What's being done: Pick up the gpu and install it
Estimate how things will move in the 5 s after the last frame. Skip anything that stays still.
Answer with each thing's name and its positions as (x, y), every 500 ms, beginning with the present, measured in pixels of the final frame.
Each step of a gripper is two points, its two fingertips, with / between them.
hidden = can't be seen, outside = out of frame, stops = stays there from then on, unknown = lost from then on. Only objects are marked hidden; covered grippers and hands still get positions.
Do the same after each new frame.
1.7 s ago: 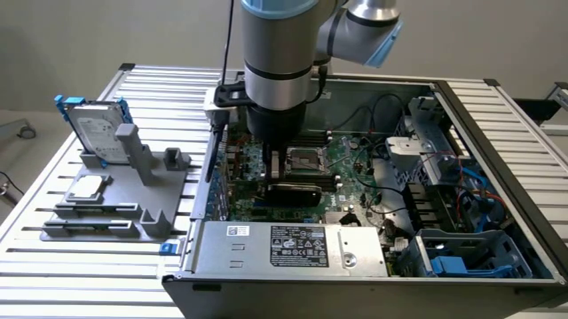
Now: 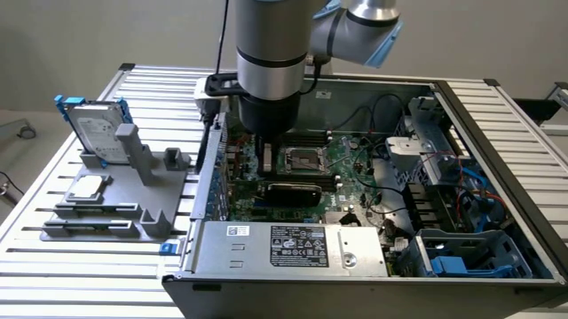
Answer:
gripper: (265, 173)/(265, 173) (259, 173)/(259, 173) (254, 173)/(254, 173) (250, 173)/(250, 173) (247, 173)/(247, 173) (246, 171)/(246, 171) (245, 171)/(245, 172) (243, 172)/(243, 172) (241, 172)/(241, 172) (238, 172)/(238, 172) (236, 171)/(236, 171)

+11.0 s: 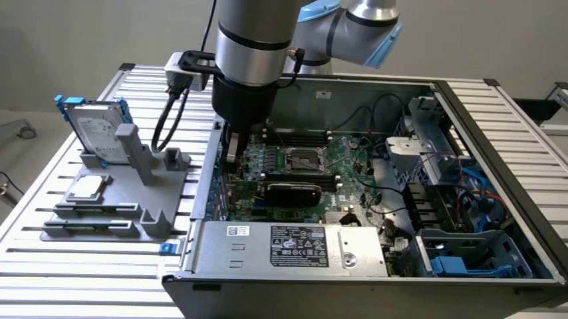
gripper: (230, 170)/(230, 170) (230, 170)/(230, 171) (230, 170)/(230, 171) (230, 166)/(230, 166) (235, 165)/(235, 165) (242, 165)/(242, 165) (252, 165)/(252, 165) (263, 165)/(263, 166) (274, 166)/(274, 166) (280, 166)/(280, 166) (280, 166)/(280, 166)

